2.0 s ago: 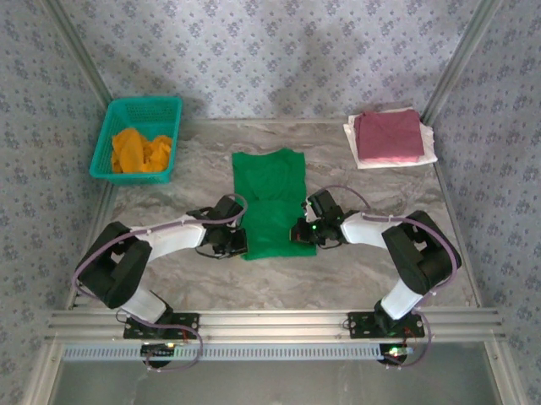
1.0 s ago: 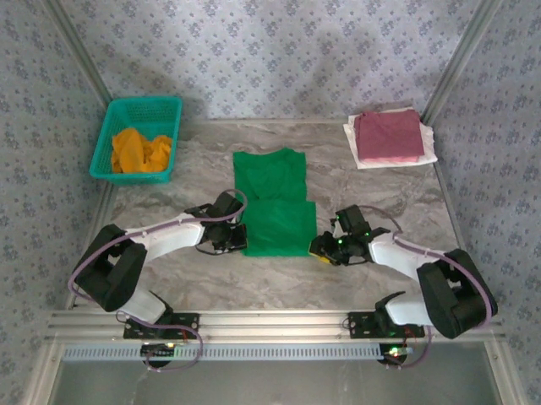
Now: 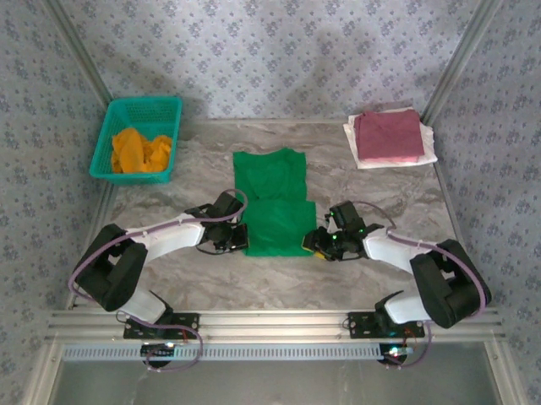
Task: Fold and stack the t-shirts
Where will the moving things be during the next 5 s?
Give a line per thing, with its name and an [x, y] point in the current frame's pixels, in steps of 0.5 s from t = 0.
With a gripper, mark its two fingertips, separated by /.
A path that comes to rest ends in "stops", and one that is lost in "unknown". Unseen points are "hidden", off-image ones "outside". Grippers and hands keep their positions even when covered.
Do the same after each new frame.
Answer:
green t-shirt: [273, 204] [273, 204] [272, 199] [274, 214] [273, 208] [273, 195] [273, 191] stops
robot's left gripper: [232, 239]/[232, 239] [231, 239]/[231, 239] [230, 231]/[230, 231] [226, 250]/[226, 250] [226, 220]/[226, 220] [225, 185]/[225, 185] [215, 159]/[231, 151] [233, 166]/[239, 164] [233, 162]/[236, 161] [236, 161]/[241, 159] [240, 195]/[243, 193]
robot's right gripper: [303, 245]/[312, 251] [306, 244]/[306, 245] [306, 230]/[307, 230] [305, 261]/[306, 261] [304, 228]/[304, 228] [302, 190]/[302, 190] [292, 154]/[303, 160] [287, 167]/[287, 168] [283, 180]/[283, 181] [283, 176]/[283, 176] [279, 197]/[279, 197]

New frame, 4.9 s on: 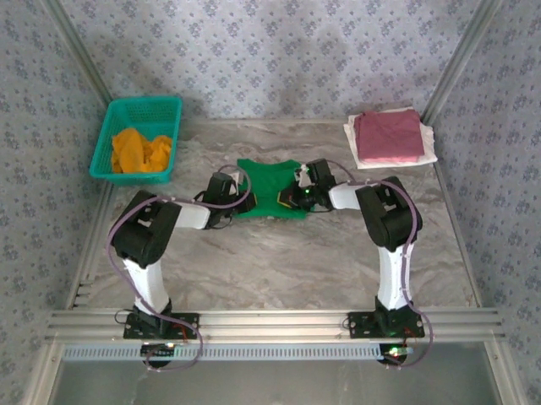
green t-shirt: [271, 189] [271, 189] [271, 189] [269, 189] [275, 185] [309, 167] [333, 150] [354, 137] [368, 134] [374, 135] [377, 135]
robot's left gripper: [239, 197]/[242, 195] [232, 181]/[242, 177] [235, 188]/[243, 186] [235, 188]/[243, 186] [227, 190]/[241, 186] [192, 184]/[210, 177] [187, 198]/[205, 192] [188, 201]/[206, 195] [189, 198]/[207, 193] [188, 195]/[207, 189] [185, 193]/[204, 186]
robot's right gripper: [278, 199]/[279, 200] [291, 178]/[301, 184] [300, 183]/[317, 190] [280, 185]/[292, 189] [289, 183]/[289, 183] [326, 145]/[327, 145] [345, 131]/[346, 131] [368, 117]/[370, 117] [395, 116]/[396, 115] [393, 114]/[412, 112] [370, 111]/[370, 111]

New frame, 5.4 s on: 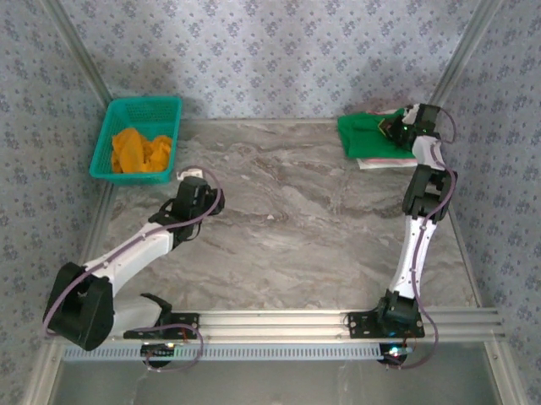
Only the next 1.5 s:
robot's left gripper: [180, 196]/[199, 189] [160, 199]/[188, 186] [123, 214]/[152, 198] [131, 213]/[158, 201]
robot's right gripper: [381, 123]/[381, 123] [373, 105]/[382, 116] [360, 194]/[391, 198] [367, 199]/[396, 202]

